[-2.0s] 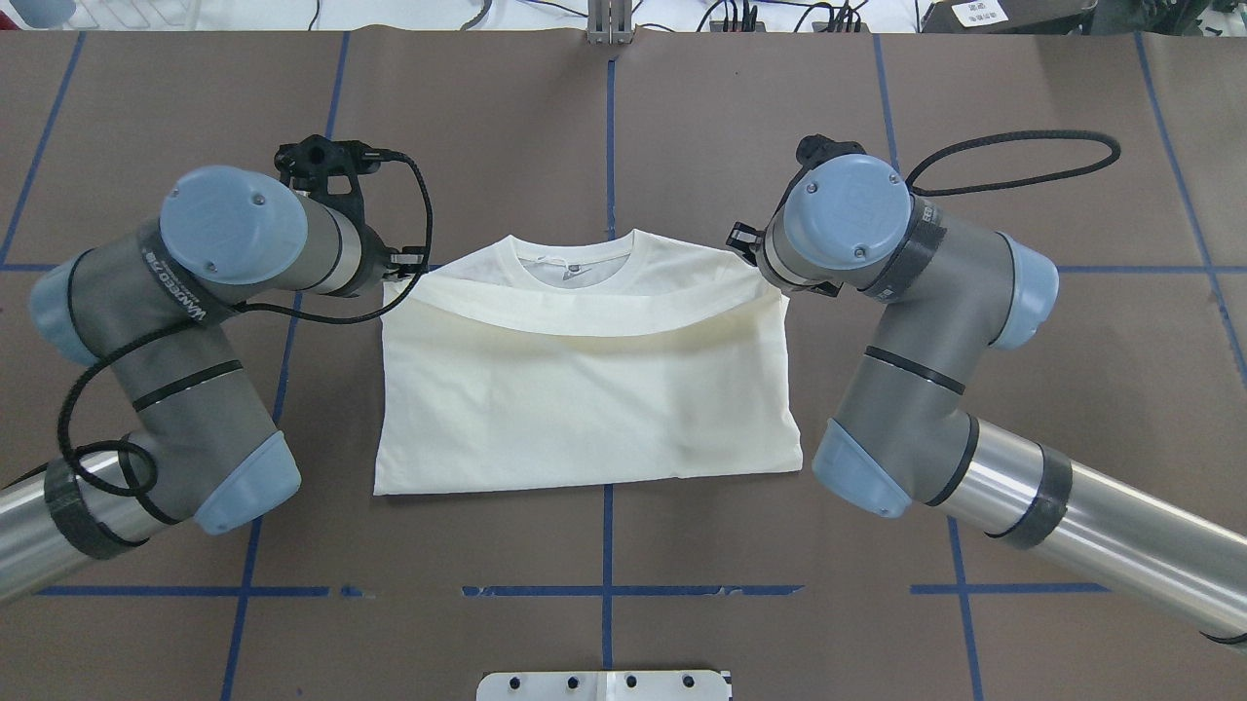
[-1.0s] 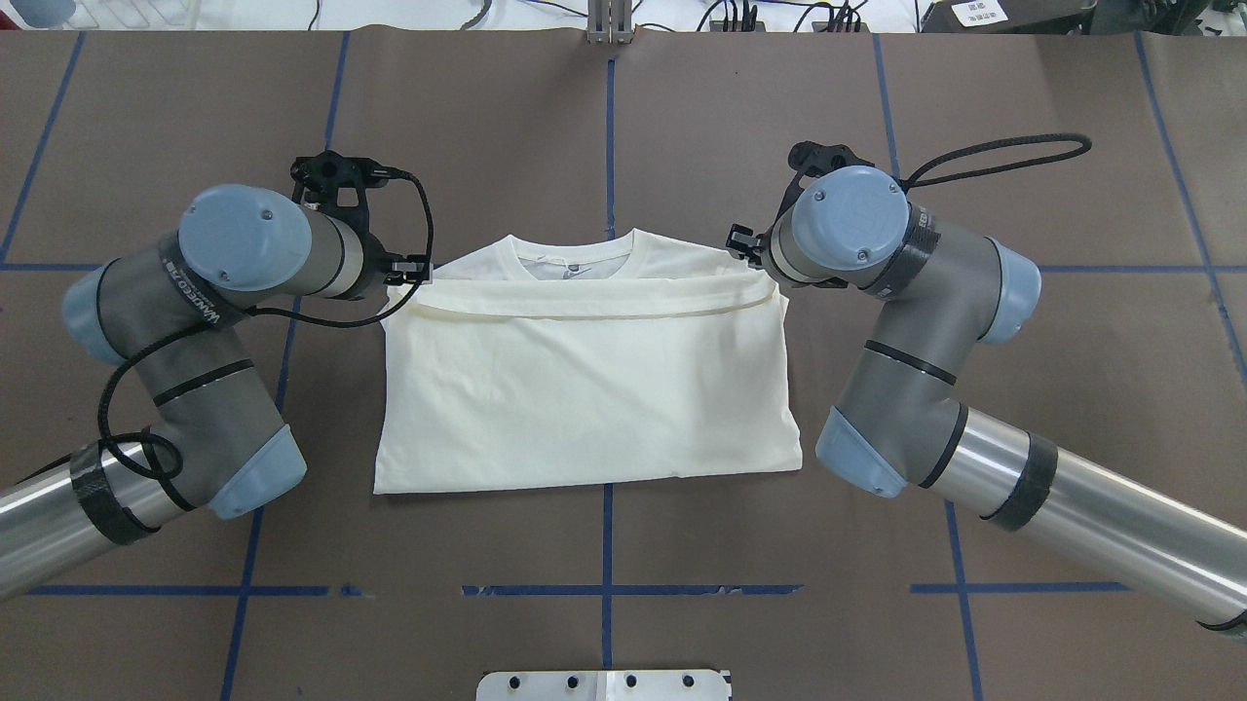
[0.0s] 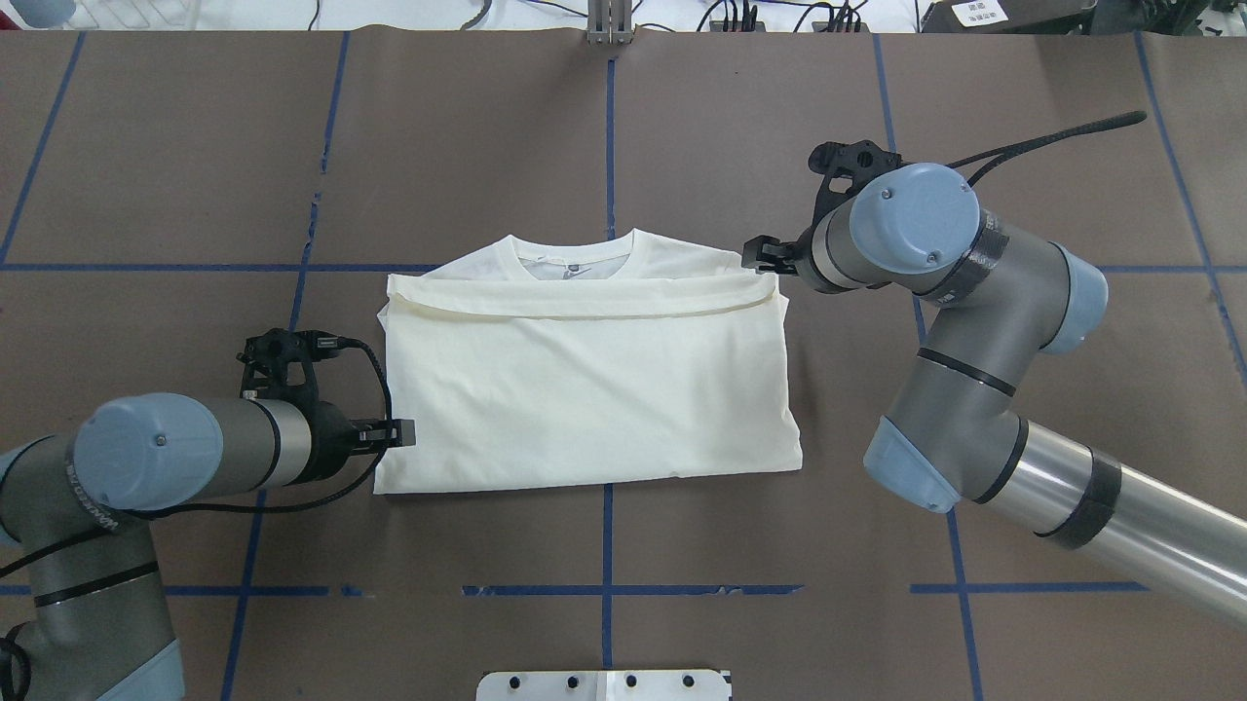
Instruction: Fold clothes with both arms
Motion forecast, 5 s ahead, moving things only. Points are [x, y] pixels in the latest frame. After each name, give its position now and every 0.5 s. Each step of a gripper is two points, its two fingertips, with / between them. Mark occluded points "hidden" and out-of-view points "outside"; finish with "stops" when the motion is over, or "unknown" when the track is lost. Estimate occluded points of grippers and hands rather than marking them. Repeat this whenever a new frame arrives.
cream T-shirt: [588, 368] [588, 368] [588, 368] [578, 360] [568, 352] [542, 334] [518, 296] [511, 278] stops
robot's left gripper: [359, 434]/[417, 430] [370, 467]/[412, 463] [378, 482]/[414, 479] [395, 482]/[397, 482] [366, 435]/[368, 436] [329, 289]/[331, 289] [379, 142]/[380, 142] [381, 117]/[402, 119] [326, 126]/[389, 137] stops
robot's right gripper: [762, 266]/[833, 278] [763, 267]/[834, 278] [767, 268]/[838, 280] [769, 269]/[840, 281] [769, 271]/[839, 282] [767, 271]/[838, 283] [765, 269]/[836, 281] [747, 268]/[818, 281] [660, 277]/[724, 300] [622, 331]/[662, 351] [623, 349]/[652, 363]

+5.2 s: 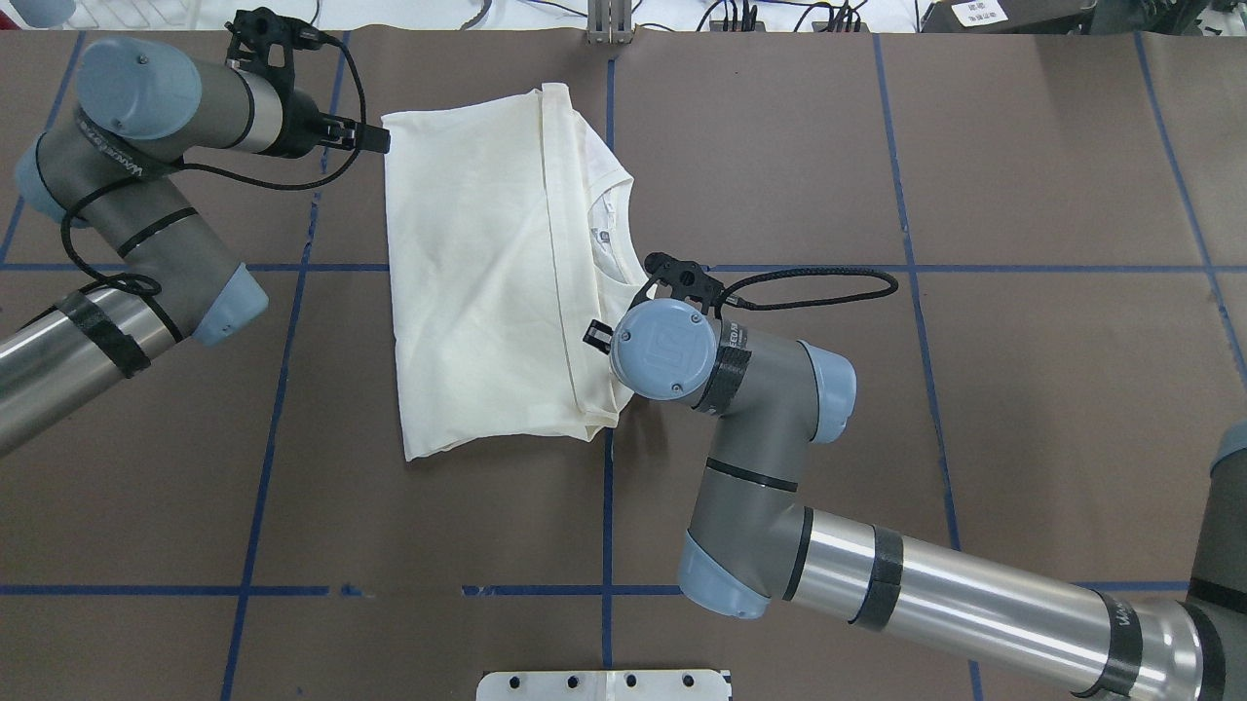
cream T-shirt: [511, 278] [511, 278] [541, 300] [594, 351] [623, 381] stops
robot's right gripper: [627, 355]/[645, 364] [636, 359]/[636, 359] [670, 375]/[670, 375] [726, 452]/[726, 452] [748, 492]/[756, 495] [712, 516]/[771, 513] [695, 561]/[768, 534] [698, 556]/[742, 535] [706, 546]/[722, 538] [704, 540]/[706, 539] [708, 534]/[710, 533]

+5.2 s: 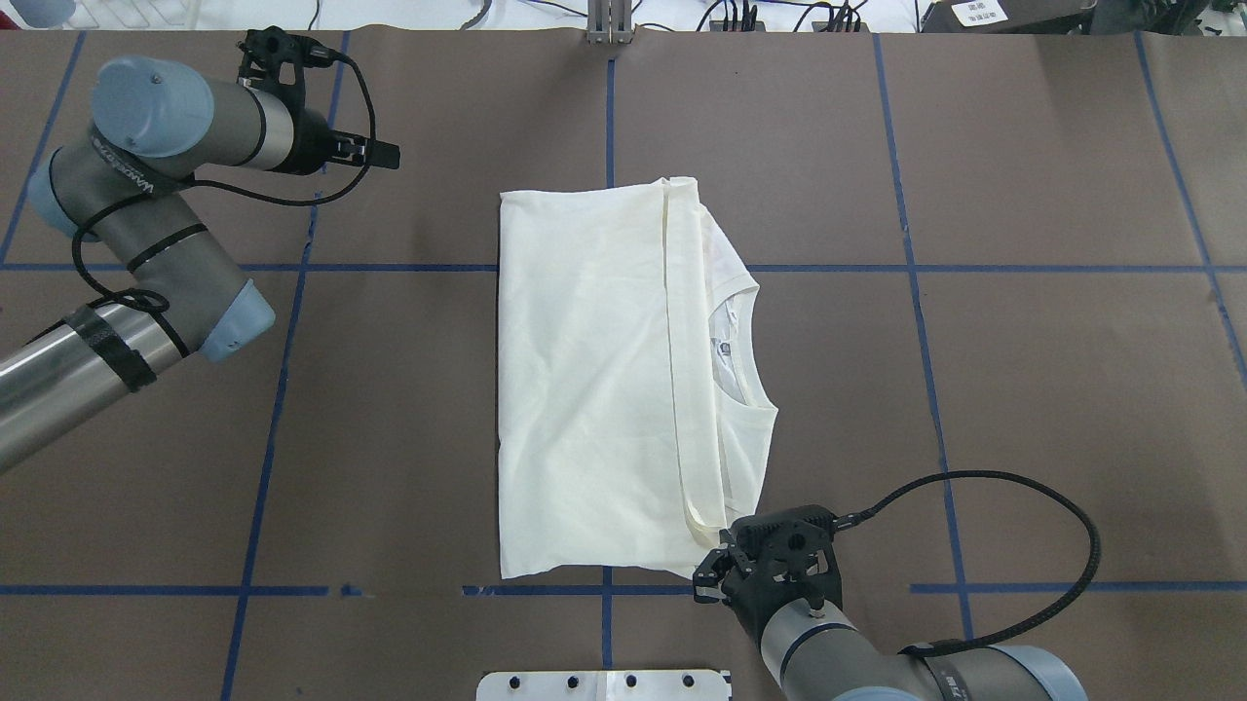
robot's right gripper: [724, 536]/[726, 536] [754, 564]/[755, 564] [748, 567]/[756, 569] [748, 557]/[748, 557] [758, 558]/[758, 558] [763, 566]/[764, 566] [735, 565]/[774, 563] [725, 568]/[779, 561] [737, 566]/[767, 562] [748, 561]/[750, 560] [780, 560]/[782, 560]

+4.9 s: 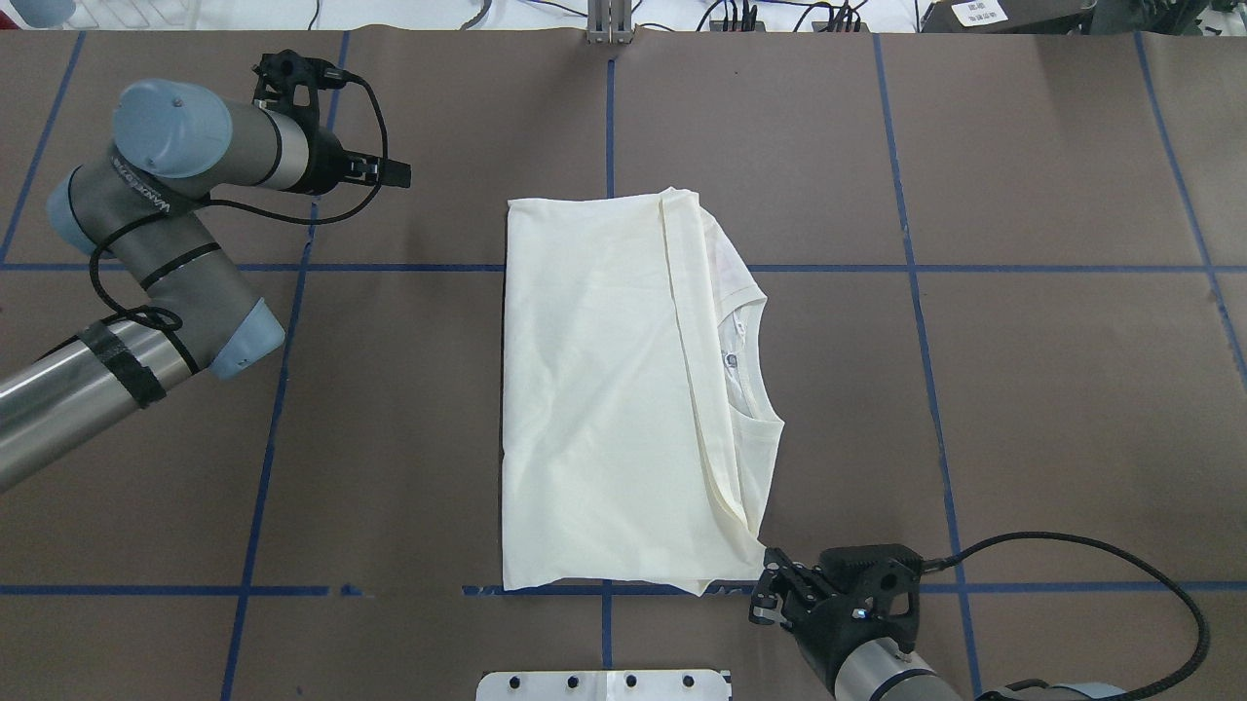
robot's right gripper: [767, 555]/[769, 555] [790, 588]/[792, 588] [758, 571]/[802, 576] [726, 525]/[800, 521] [714, 531]/[791, 519] [746, 522]/[821, 504] [795, 495]/[870, 476] [825, 456]/[901, 437] [730, 416]/[806, 400] [712, 416]/[784, 400] [732, 412]/[802, 393]

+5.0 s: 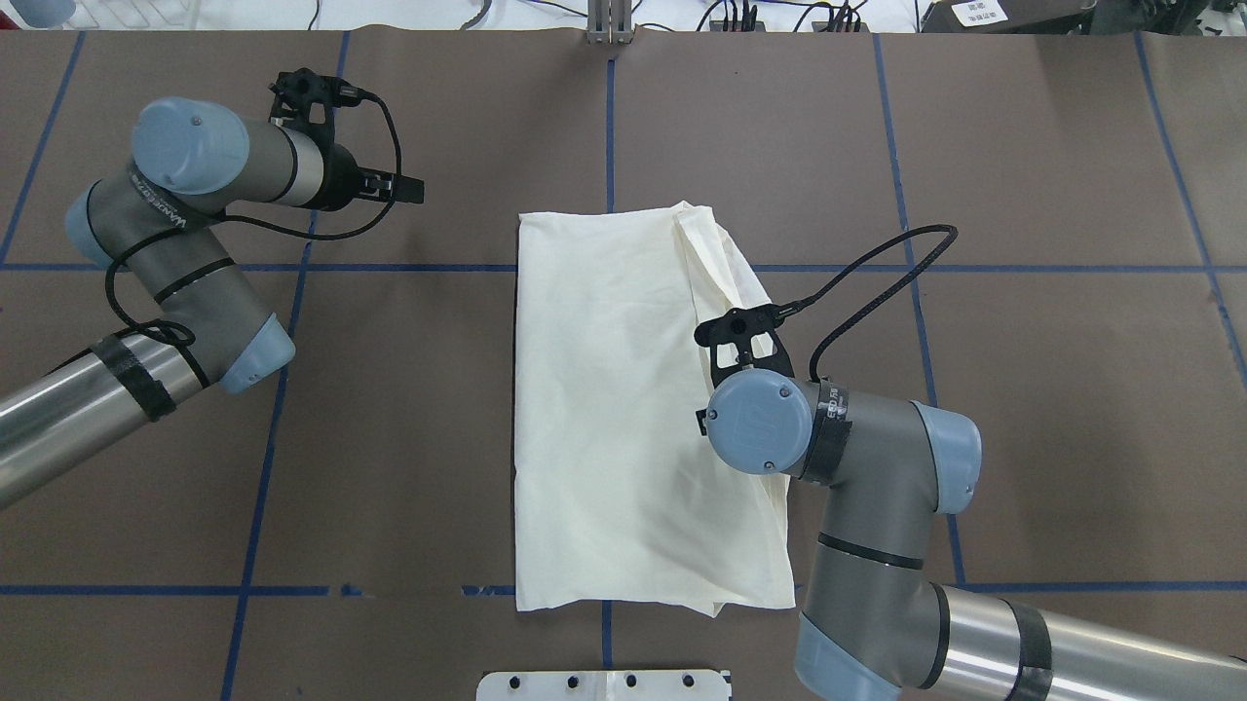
robot's left gripper: [361, 187]/[421, 195] [361, 186]/[421, 195] [361, 186]/[421, 195] [363, 188]/[423, 196] [364, 190]/[423, 199] [364, 190]/[424, 199] [365, 189]/[425, 198] [374, 192]/[434, 198] [405, 261]/[465, 255] [414, 424]/[472, 408] [443, 528]/[491, 497]
robot's right gripper: [734, 411]/[804, 392] [795, 392]/[864, 369] [798, 371]/[871, 350] [729, 343]/[801, 324] [723, 339]/[789, 318] [737, 325]/[802, 302] [789, 301]/[854, 274] [784, 286]/[852, 264] [760, 329]/[834, 329] [751, 414]/[817, 436] [759, 427]/[821, 459]

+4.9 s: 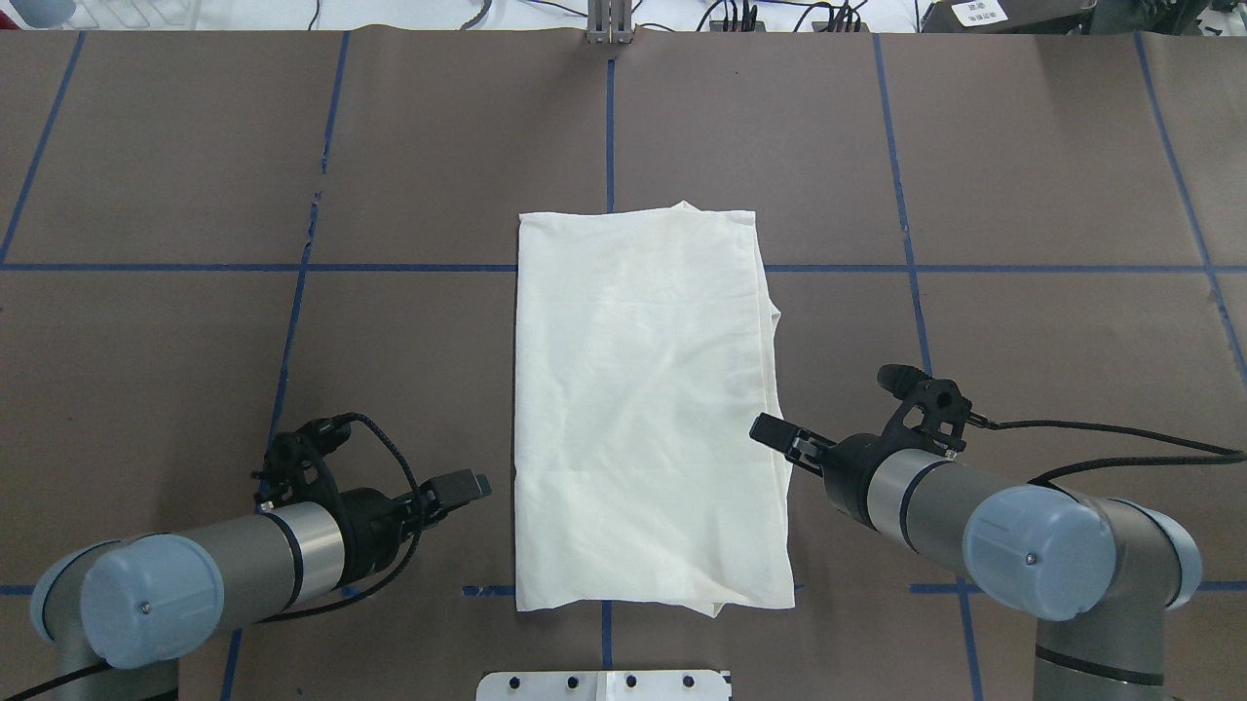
robot's left gripper: [434, 513]/[489, 482] [485, 557]/[519, 532] [499, 595]/[538, 570] [516, 597]/[556, 572] [520, 597]/[558, 573] [526, 593]/[555, 575] [544, 584]/[547, 582] stops
robot's right gripper: [757, 427]/[819, 458] [763, 425]/[824, 457] [766, 423]/[827, 455] [767, 422]/[828, 454] [769, 423]/[830, 455] [770, 423]/[831, 455] [768, 427]/[829, 459] [752, 450]/[805, 484] [749, 477]/[804, 512] [752, 509]/[806, 539] [754, 521]/[803, 548]

